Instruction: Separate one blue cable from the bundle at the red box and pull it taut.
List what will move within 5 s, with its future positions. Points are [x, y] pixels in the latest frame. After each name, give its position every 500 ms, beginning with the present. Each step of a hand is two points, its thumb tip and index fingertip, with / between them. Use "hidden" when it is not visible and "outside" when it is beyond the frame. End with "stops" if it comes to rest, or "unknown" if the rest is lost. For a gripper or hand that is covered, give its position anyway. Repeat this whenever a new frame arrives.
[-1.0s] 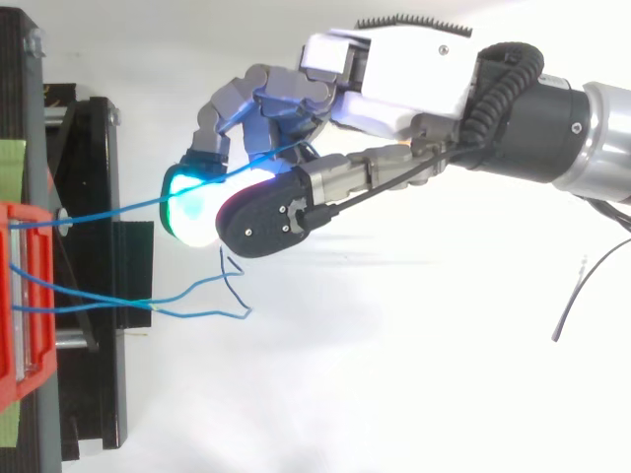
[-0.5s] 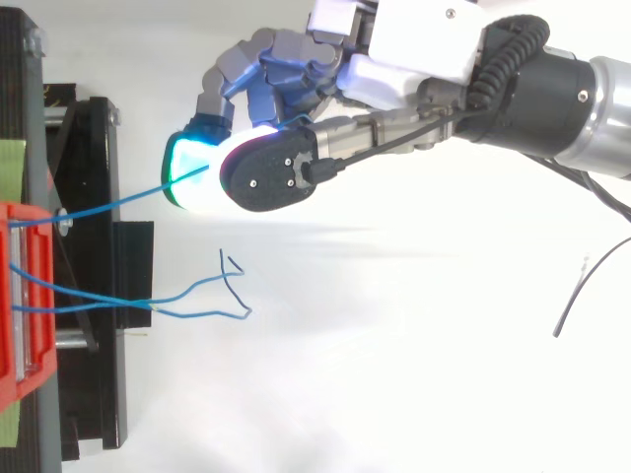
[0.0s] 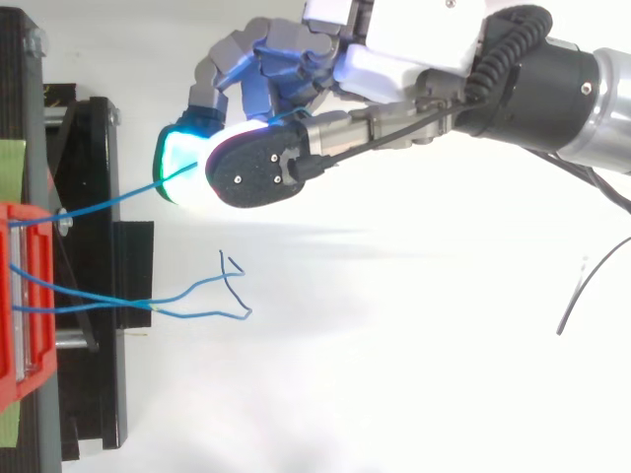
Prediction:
long blue cable: [163, 181] [164, 181] [166, 181] [172, 183] [168, 183] [172, 191] [175, 203] [177, 219] [187, 233] [200, 246] [212, 259]
robot hand with glowing fingertips: [208, 175]/[183, 193] [201, 173]/[181, 196] [193, 171]/[179, 199] [199, 206]/[177, 205] [191, 164]/[180, 201] [195, 195]/[180, 208] [200, 210]/[186, 218] [203, 225]/[189, 235] [224, 236]/[209, 249] [248, 246]/[233, 261] [272, 256]/[257, 273]

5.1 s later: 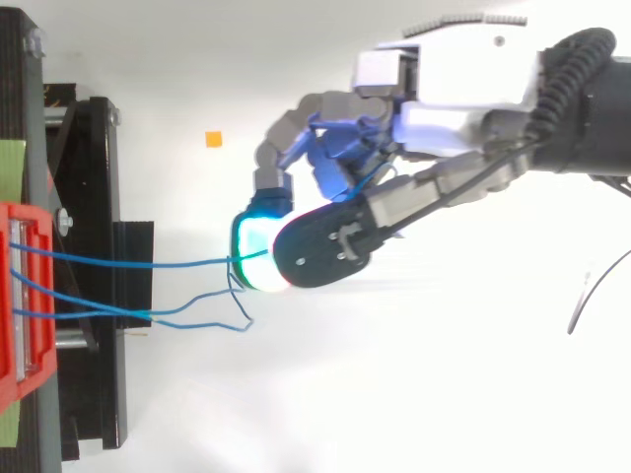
long blue cable: [215, 261] [234, 256] [253, 251] [268, 213] [278, 214] [284, 212] [288, 210] [292, 207] stops
pair of bent blue cables: [142, 313] [142, 315] [142, 317] [140, 320] [137, 344] [135, 356] [134, 361] [133, 365] stops
robot hand with glowing fingertips: [277, 258]/[262, 276] [342, 248]/[323, 267] [408, 238]/[384, 258] [512, 191]/[463, 216] [541, 198]/[489, 224] [561, 202]/[506, 222] [573, 205]/[517, 214] [586, 207]/[528, 206] [591, 208]/[532, 203] stops

